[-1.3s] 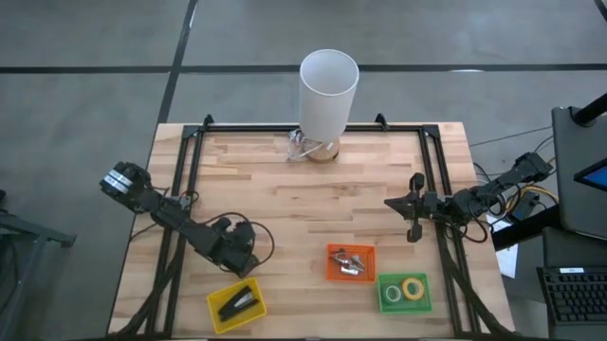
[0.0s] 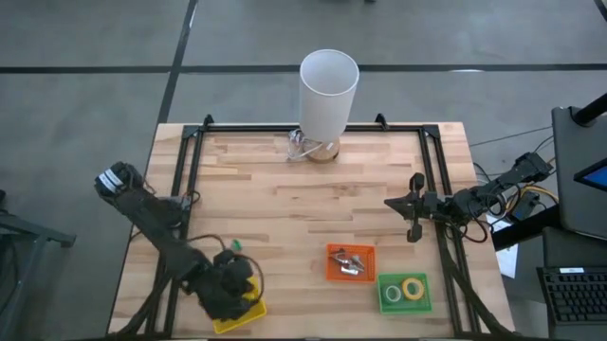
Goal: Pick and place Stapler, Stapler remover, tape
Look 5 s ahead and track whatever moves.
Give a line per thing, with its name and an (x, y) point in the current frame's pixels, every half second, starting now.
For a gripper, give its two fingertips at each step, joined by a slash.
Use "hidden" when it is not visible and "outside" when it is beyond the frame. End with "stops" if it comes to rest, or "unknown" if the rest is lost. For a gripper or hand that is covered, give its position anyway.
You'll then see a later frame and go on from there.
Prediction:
robot's left gripper: (252, 286)/(253, 287) (250, 296)/(250, 297) (251, 296)/(252, 299) (253, 291)/(255, 298) (253, 280)/(255, 286) (226, 247)/(228, 252) (229, 241)/(230, 249) (232, 244)/(232, 249) (239, 248)/(239, 248) (244, 263)/(244, 263) (249, 298)/(249, 298)

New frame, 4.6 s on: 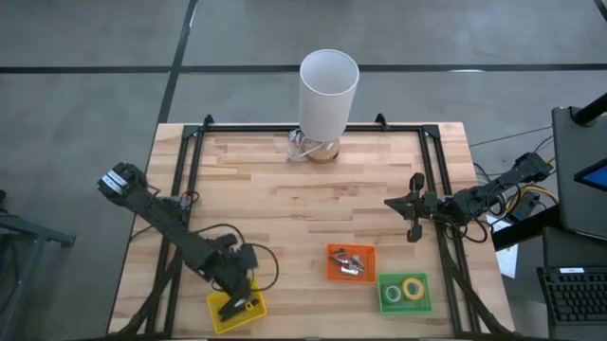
robot's left gripper: (245, 271)/(245, 271) (245, 302)/(245, 303) (245, 292)/(247, 298) (264, 244)/(264, 244) (238, 199)/(239, 199) (231, 193)/(231, 193) stops

